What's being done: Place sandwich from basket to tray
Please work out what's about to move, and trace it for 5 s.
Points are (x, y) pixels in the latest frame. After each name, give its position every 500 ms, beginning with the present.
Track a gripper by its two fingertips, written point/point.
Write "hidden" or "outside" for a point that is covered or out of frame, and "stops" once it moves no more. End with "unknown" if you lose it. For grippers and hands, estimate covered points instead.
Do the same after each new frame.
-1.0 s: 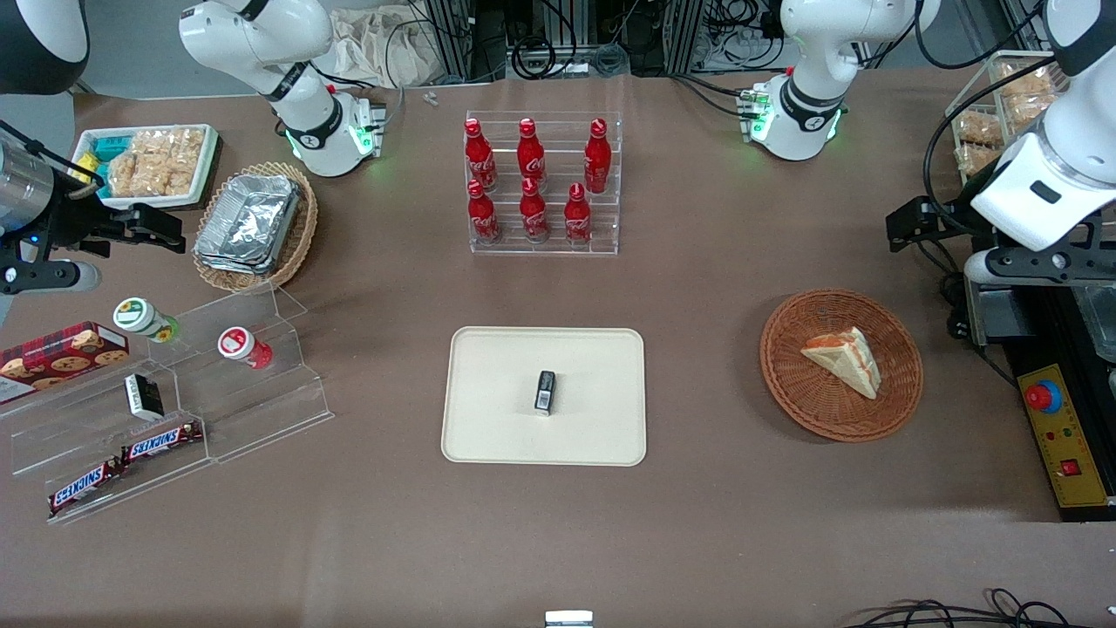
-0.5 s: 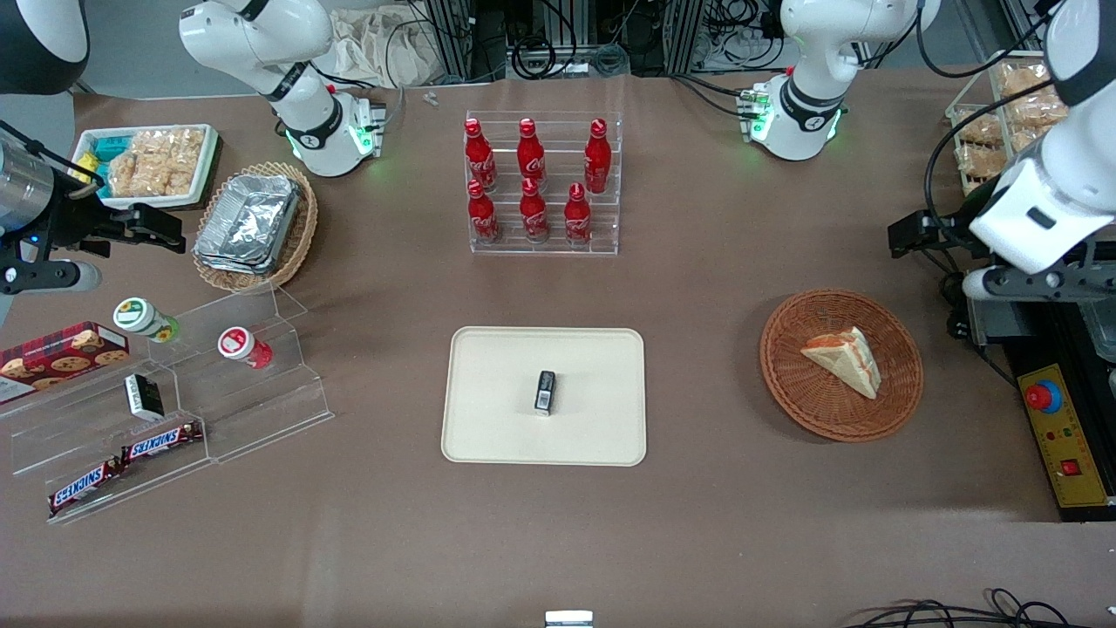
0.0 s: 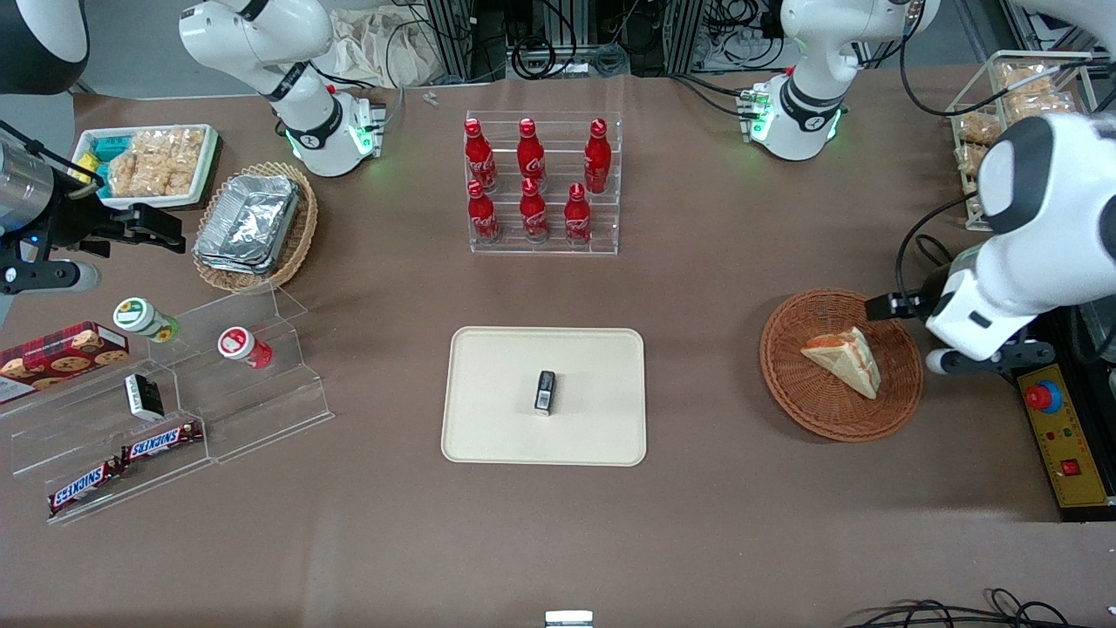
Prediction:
triangular sandwich: (847, 359) (847, 359) (847, 359) (849, 359) (863, 354) (778, 346) (705, 356) (645, 388) (624, 401) stops
gripper: (872, 317)/(932, 310) (835, 349)/(880, 328) (829, 369)/(862, 341) (839, 368)/(852, 354) (860, 351)/(869, 343) (807, 325)/(817, 324) (670, 324)/(680, 325) (626, 373)/(635, 374) (611, 391)/(637, 395) (603, 391)/(651, 392) (681, 356)/(739, 353)

